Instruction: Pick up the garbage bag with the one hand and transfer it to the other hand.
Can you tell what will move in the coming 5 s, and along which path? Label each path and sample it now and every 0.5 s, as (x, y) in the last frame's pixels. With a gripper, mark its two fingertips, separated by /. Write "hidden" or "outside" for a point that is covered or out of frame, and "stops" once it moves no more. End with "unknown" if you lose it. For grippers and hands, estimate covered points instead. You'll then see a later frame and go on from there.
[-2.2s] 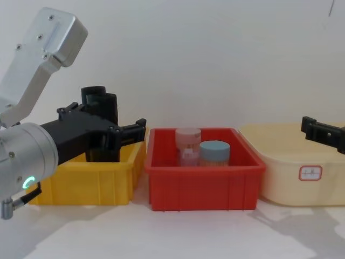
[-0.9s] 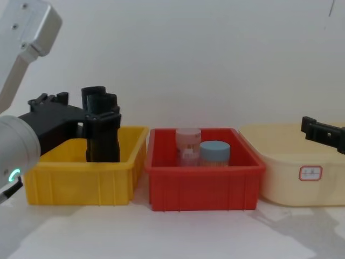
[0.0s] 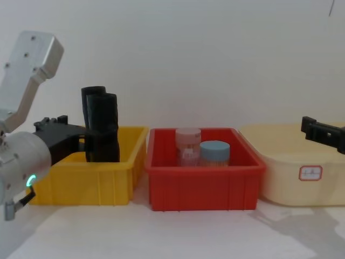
black garbage bag roll: (104, 141) (104, 141) (103, 141) (110, 117) (131, 61) (167, 39) (207, 34) (246, 56) (258, 72) (261, 77) (262, 78)
robot's left gripper: (68, 117)/(112, 127) (83, 117)/(125, 125) (93, 111)/(125, 116) (105, 91)/(125, 94) (127, 25)/(144, 27) outside outside (254, 19)/(271, 20) (266, 35)/(283, 36) (270, 40)/(286, 41) (271, 41)/(287, 42)
robot's right gripper: (303, 126)/outside (303, 126)/outside (303, 126)/outside (303, 126)/outside (303, 126)/outside (303, 126)/outside (303, 126)/outside (303, 126)/outside (303, 126)/outside (280, 117)/(327, 111) (259, 116)/(304, 112)

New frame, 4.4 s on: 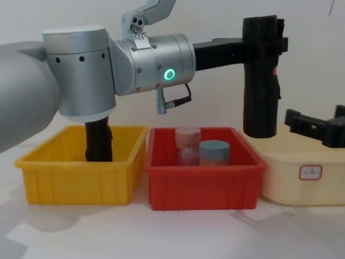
black garbage bag roll: (261, 77) (262, 78) (263, 79) (263, 79) (263, 79) (264, 78) (269, 77) (290, 73) (328, 83) (344, 136) (344, 151)
robot's left gripper: (270, 39)/(286, 41) (271, 41)/(287, 42) (271, 41)/(288, 43) (271, 41)/(287, 43) (271, 41)/(287, 43) (271, 41)/(287, 43) (267, 41)/(294, 44) (260, 40)/(301, 44) (260, 40)/(301, 45) (260, 40)/(301, 45) (240, 39)/(281, 43)
robot's right gripper: (286, 119)/(334, 112) (262, 116)/(308, 111) (249, 117)/(292, 111) (236, 111)/(277, 105) (231, 108)/(268, 103) (238, 105)/(260, 103) (242, 103)/(264, 102) (263, 98)/(286, 98) (310, 93)/(334, 94) outside outside

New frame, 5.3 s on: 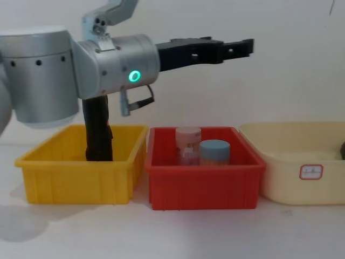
robot's left gripper: (212, 38)/(252, 43) (187, 37)/(226, 43) (180, 37)/(218, 44) (171, 39)/(208, 46) (164, 42)/(201, 50) (162, 44)/(199, 51) stops
robot's right gripper: outside (303, 61)/outside (252, 88)/(296, 78) (212, 108)/(256, 97) (198, 121)/(242, 111) (204, 137)/(245, 127) (203, 146)/(242, 136) (199, 150)/(238, 139) (196, 155)/(234, 143) (194, 159)/(231, 147) (194, 157)/(229, 147)

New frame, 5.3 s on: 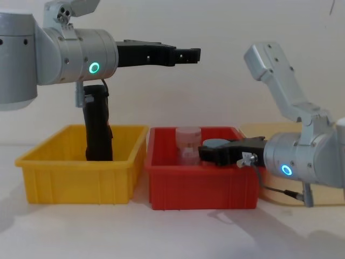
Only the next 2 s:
blue-lidded toothpick jar: (216, 162) (244, 128) (272, 94) (298, 111) (305, 148)
robot's right gripper: (200, 153)/(226, 146) (210, 130)/(235, 125) (248, 74)/(275, 70) (288, 75)/(315, 71) (288, 99)/(329, 92)

